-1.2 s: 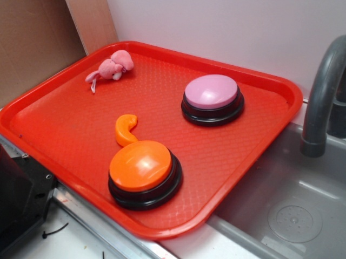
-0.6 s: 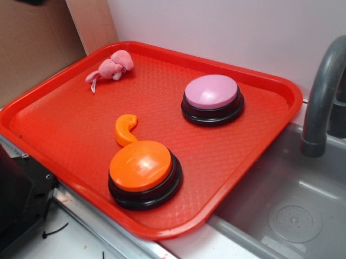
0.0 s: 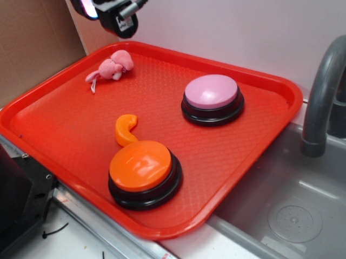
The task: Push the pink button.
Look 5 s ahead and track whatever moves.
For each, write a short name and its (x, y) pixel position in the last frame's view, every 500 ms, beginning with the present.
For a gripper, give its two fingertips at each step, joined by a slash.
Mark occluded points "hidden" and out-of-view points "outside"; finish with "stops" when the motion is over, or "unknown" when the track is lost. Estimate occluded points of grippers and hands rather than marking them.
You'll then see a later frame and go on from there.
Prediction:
robot's right gripper: (106, 37)/(131, 49) (155, 48)/(180, 63) (186, 72)/(209, 89) (202, 91)/(226, 108) (192, 89)/(216, 105) (187, 61)/(212, 77) (201, 78)/(224, 95) (206, 91)/(230, 108) (201, 82)/(224, 101) (191, 60)/(217, 76) (175, 49)/(203, 64)

